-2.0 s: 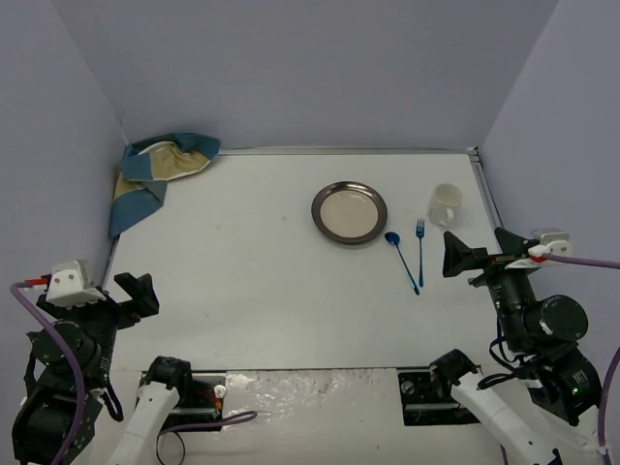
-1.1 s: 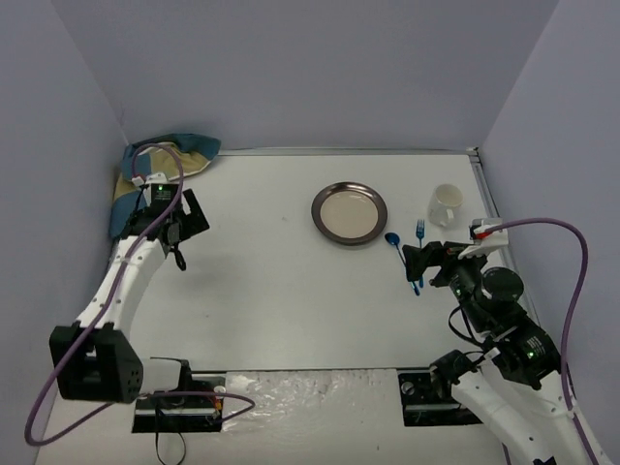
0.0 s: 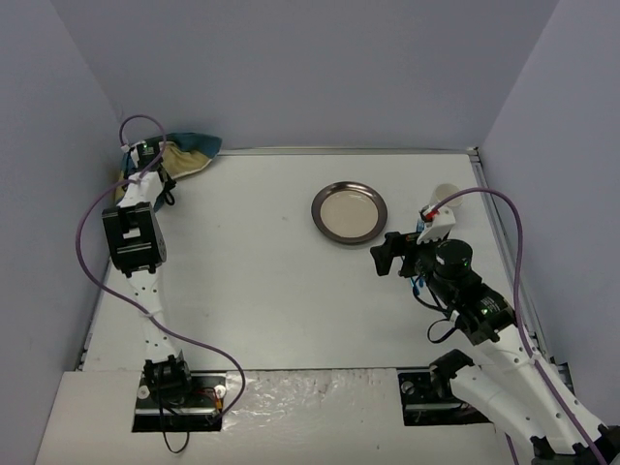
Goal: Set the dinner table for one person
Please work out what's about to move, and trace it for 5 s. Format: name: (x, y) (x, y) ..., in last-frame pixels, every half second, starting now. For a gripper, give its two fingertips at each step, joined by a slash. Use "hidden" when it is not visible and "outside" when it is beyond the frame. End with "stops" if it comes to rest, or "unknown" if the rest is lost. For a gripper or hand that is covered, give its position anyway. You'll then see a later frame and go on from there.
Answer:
blue and tan checked placemat: (161, 174) (174, 176) (232, 277) (251, 298) (256, 303) (258, 308) (257, 307) (259, 303) (254, 296) (252, 287) (246, 279)
robot's left gripper: (164, 191)/(169, 188) (170, 180)/(170, 180) (246, 252)/(246, 252) (300, 323)/(300, 323) (291, 307)/(322, 329) (219, 300)/(251, 290) (210, 302)/(236, 284) (210, 291)/(234, 272) (208, 281)/(231, 260) (199, 267)/(221, 246) (186, 238)/(211, 221)
robot's right gripper: (372, 249)/(404, 243) (368, 247)/(401, 239) (357, 246)/(387, 239) (344, 254)/(373, 250) (341, 253)/(370, 250) (300, 264)/(326, 252) (266, 287)/(286, 272) (276, 283)/(281, 279) (305, 272)/(305, 272) (346, 313)/(348, 312) (320, 302)/(345, 292)

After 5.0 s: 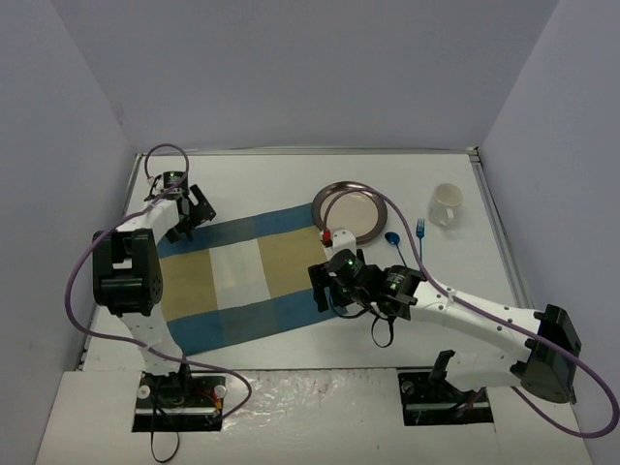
blue and tan checked placemat: (246, 278) (246, 278) (246, 280) (240, 277) (236, 287) stops
robot's left gripper: (185, 235)/(210, 218) (185, 247)/(215, 231) (191, 296)/(218, 278) (184, 286)/(209, 267) (177, 303)/(202, 283) (174, 300)/(199, 279) (174, 298)/(200, 277) (161, 262)/(189, 240) (142, 257)/(179, 244) (153, 264)/(190, 256) (150, 264)/(187, 257)
robot's right gripper: (317, 298)/(342, 288) (310, 288)/(330, 277) (305, 301)/(322, 289) (297, 317)/(313, 306) (293, 326)/(309, 315) (292, 331)/(309, 319) (293, 334)/(310, 322) (297, 280)/(324, 269) (353, 226)/(383, 233) (360, 233)/(381, 249) (358, 225)/(373, 241)

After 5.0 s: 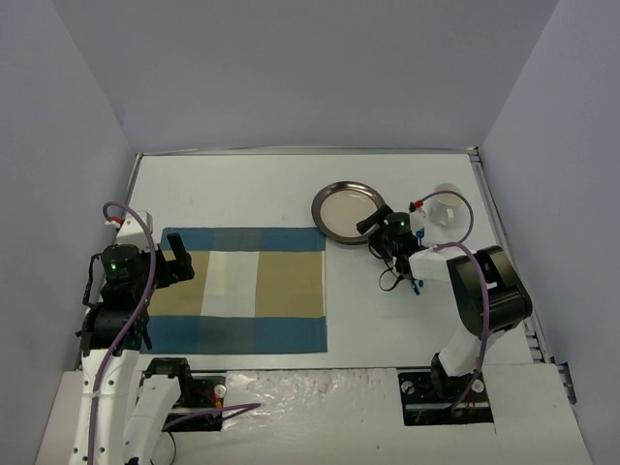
metal-rimmed plate: (349, 212) (348, 211) (349, 212) (336, 206) (263, 245) (232, 286) (229, 290) (231, 294) stops
robot's right gripper: (359, 226)/(374, 243) (363, 231)/(366, 235) (370, 223)/(370, 224) (368, 216)/(368, 217) (300, 233)/(300, 233) (262, 273)/(263, 273) (259, 277)/(259, 277) (259, 280)/(260, 280) (260, 285)/(265, 287) (274, 266)/(295, 263) (373, 198)/(406, 200)

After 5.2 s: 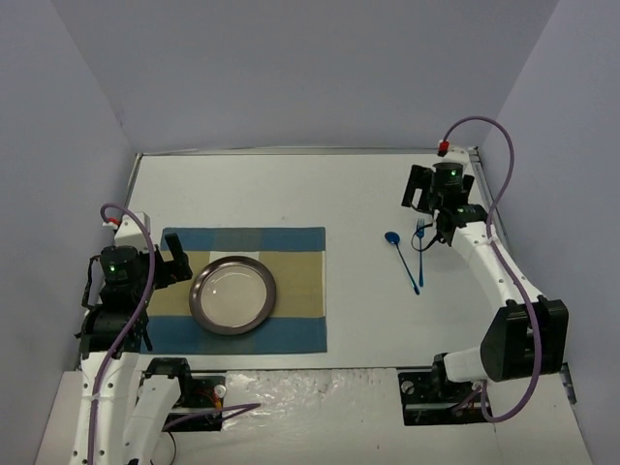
white mug: hidden (445, 204) (445, 204) (445, 204) (426, 194) (388, 191) (321, 222) (308, 231) stops
robot's right gripper: (411, 196)/(443, 202) (432, 212)/(457, 219) (436, 214)/(451, 217) (443, 213)/(445, 213) (441, 216)/(444, 216) (387, 204)/(390, 203) (322, 235)/(324, 233) (317, 240)/(319, 238) (313, 243)/(315, 241) (308, 244)/(319, 233) (356, 205)/(384, 195)

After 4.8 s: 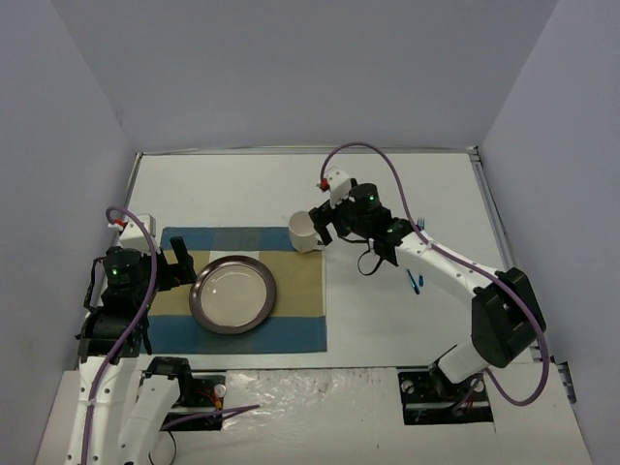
blue fork: (420, 251) (420, 251) (420, 251) (420, 251) (420, 251) (422, 253) (415, 232) (340, 238) (318, 244) stops
robot's left gripper: (152, 265)/(190, 259) (152, 265)/(190, 259) (152, 265)/(190, 259) (153, 265)/(190, 259) (153, 265)/(190, 260) (153, 265)/(191, 260) (167, 264)/(202, 258) (216, 230)/(248, 229) (273, 209)/(303, 210) (291, 202)/(304, 203) (299, 206)/(308, 207)
robot's right gripper: (316, 226)/(339, 208) (398, 210)/(424, 211) (416, 223)/(438, 227) (416, 228)/(429, 231) (415, 240)/(422, 242) (420, 244)/(421, 244) (415, 220)/(415, 220) (340, 225)/(340, 225) (313, 234)/(313, 234) (310, 233)/(310, 233) (308, 235)/(308, 235)

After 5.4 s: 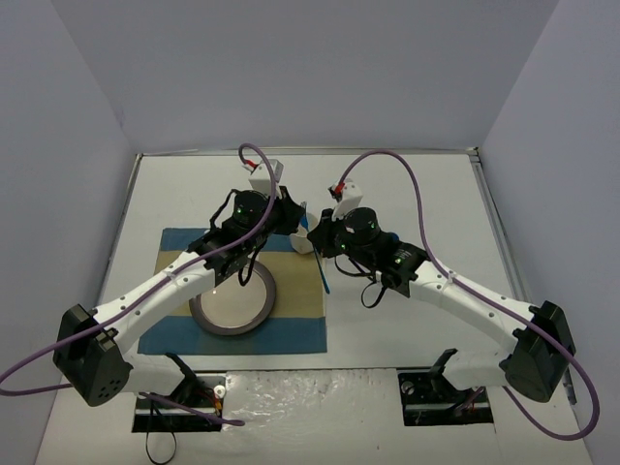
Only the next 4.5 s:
blue fork: (315, 246) (296, 247) (261, 248) (198, 271) (176, 280) (177, 287) (176, 290) (174, 292) stops
robot's left gripper: (304, 208)/(304, 208) (299, 210)/(299, 210) (243, 213)/(243, 213) (191, 235)/(191, 235) (183, 243)/(183, 243) (185, 253)/(185, 253) (187, 257)/(187, 257) (180, 255)/(180, 255) (183, 259)/(183, 259) (177, 258)/(177, 258)
robot's right gripper: (308, 236)/(308, 236) (299, 241)/(310, 237) (299, 242)/(328, 231) (313, 253)/(342, 240) (326, 259)/(353, 244) (329, 261)/(355, 245) stops

